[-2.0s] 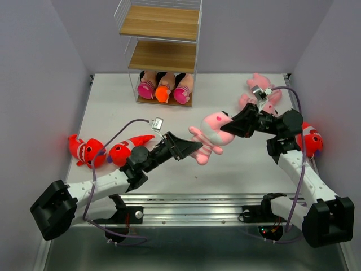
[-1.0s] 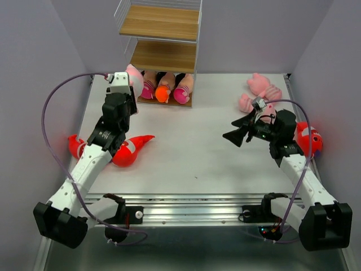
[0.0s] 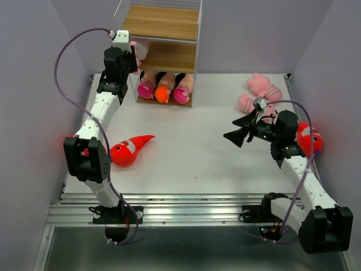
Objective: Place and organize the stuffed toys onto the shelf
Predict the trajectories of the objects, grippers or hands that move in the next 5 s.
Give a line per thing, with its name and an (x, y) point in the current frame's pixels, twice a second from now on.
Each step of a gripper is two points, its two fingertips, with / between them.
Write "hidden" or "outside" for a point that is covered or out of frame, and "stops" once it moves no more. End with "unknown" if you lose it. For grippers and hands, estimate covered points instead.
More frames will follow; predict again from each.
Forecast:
robot's left gripper: (127, 57)/(134, 57) (129, 55)/(136, 55) (130, 53)/(137, 53) (130, 53)/(137, 52) (128, 53)/(143, 52) (121, 48)/(138, 46) (121, 57)/(137, 53) (126, 60)/(141, 56) (132, 57)/(135, 56) (129, 56)/(130, 56) (122, 58)/(135, 55)

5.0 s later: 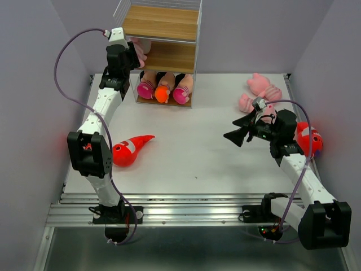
pink striped plush frog: (258, 107) (258, 107) (258, 107) (258, 107) (259, 107) (256, 110) (244, 123) (238, 132) (240, 131) (238, 131) (221, 132)
robot's left gripper: (123, 58)/(135, 55) (118, 58)/(137, 54) (116, 76)/(136, 75) (129, 116)/(147, 120) (127, 118)/(145, 121) (138, 117)/(154, 124) (176, 141)/(184, 147) (203, 148)/(211, 144) (226, 139)/(234, 133) (230, 139)/(230, 139) (210, 139)/(210, 139)
robot's right gripper: (223, 134)/(232, 122) (223, 134)/(232, 122) (226, 135)/(235, 123) (242, 102)/(259, 103) (259, 98)/(274, 108) (269, 108)/(270, 109) (252, 115)/(252, 115) (245, 124)/(245, 124) (246, 123)/(247, 123) (244, 127)/(246, 124) (238, 139)/(244, 123)

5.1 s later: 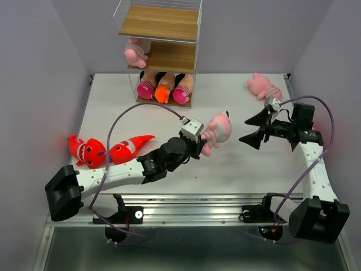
pink striped plush frog: (217, 132) (170, 104) (160, 77) (162, 63) (163, 58) (161, 54) (158, 53) stops
robot's left gripper: (204, 139)/(205, 139) (162, 117)/(163, 117) (150, 89)/(152, 90) (152, 73)/(154, 73) (154, 65)/(156, 65) (155, 56)/(156, 57) (149, 59)/(151, 59) (149, 55)/(151, 55) (143, 55)/(153, 55) (136, 54)/(155, 54) (133, 54)/(153, 53)
robot's right gripper: (239, 138)/(244, 122) (237, 146)/(241, 131) (238, 143)/(243, 129) stops

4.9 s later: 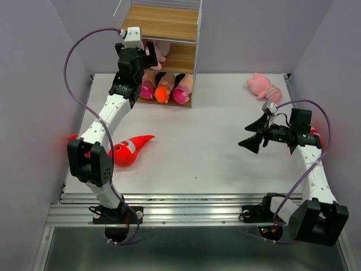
pink striped plush frog: (264, 89) (264, 89) (264, 89) (264, 89) (262, 89) (252, 91) (242, 95) (236, 114) (237, 118) (236, 120) (227, 122)
robot's left gripper: (132, 52)/(152, 51) (125, 66)/(147, 67) (131, 120)/(150, 124) (131, 122)/(149, 126) (131, 124)/(150, 127) (132, 123)/(151, 127) (159, 131)/(170, 134) (208, 143)/(217, 145) (230, 133)/(239, 135) (241, 135)/(241, 135) (227, 135)/(227, 135)
robot's right gripper: (238, 142)/(244, 128) (238, 142)/(245, 128) (248, 123)/(262, 118) (257, 95)/(272, 89) (260, 97)/(275, 91) (265, 99)/(267, 98) (241, 104)/(242, 103) (237, 121)/(237, 121) (238, 126)/(237, 125) (237, 126)/(237, 125) (236, 130)/(240, 119)

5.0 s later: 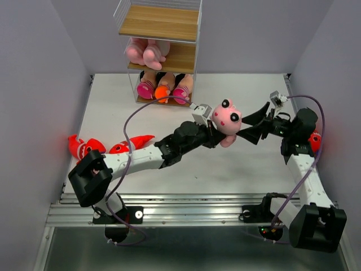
pink striped plush frog: (227, 123) (219, 133) (226, 131) (224, 131) (222, 123) (222, 119) (224, 118) (225, 119) (225, 119) (225, 121) (227, 123)
robot's left gripper: (224, 135)/(224, 135) (209, 143)/(209, 143) (216, 143)/(216, 143) (211, 146)/(218, 149) (196, 148)/(204, 150) (199, 134)/(203, 137) (208, 129)/(215, 132) (209, 130)/(215, 131) (207, 129)/(212, 130) (207, 128)/(210, 129) (211, 130)/(211, 130)
robot's right gripper: (236, 130)/(240, 119) (230, 140)/(234, 127) (224, 140)/(229, 129) (225, 135)/(227, 132) (226, 129)/(227, 126) (227, 116)/(226, 117) (230, 118)/(228, 119) (230, 121)/(229, 121) (231, 120)/(229, 120) (231, 121)/(229, 121) (230, 127)/(229, 125)

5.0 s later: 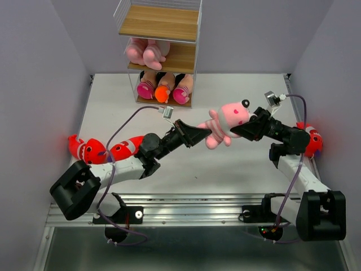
pink striped plush frog: (227, 123) (208, 123) (171, 115) (171, 89) (178, 68) (178, 63) (177, 58) (177, 54) stops
robot's left gripper: (211, 130)/(211, 130) (188, 129)/(188, 129) (158, 123)/(158, 123) (160, 97)/(160, 97) (168, 78)/(168, 78) (170, 68)/(170, 68) (171, 61)/(171, 61) (170, 58)/(170, 58) (169, 58)/(170, 58) (162, 59)/(177, 57) (156, 52)/(177, 49)
robot's right gripper: (230, 127)/(229, 125) (226, 139)/(227, 126) stops

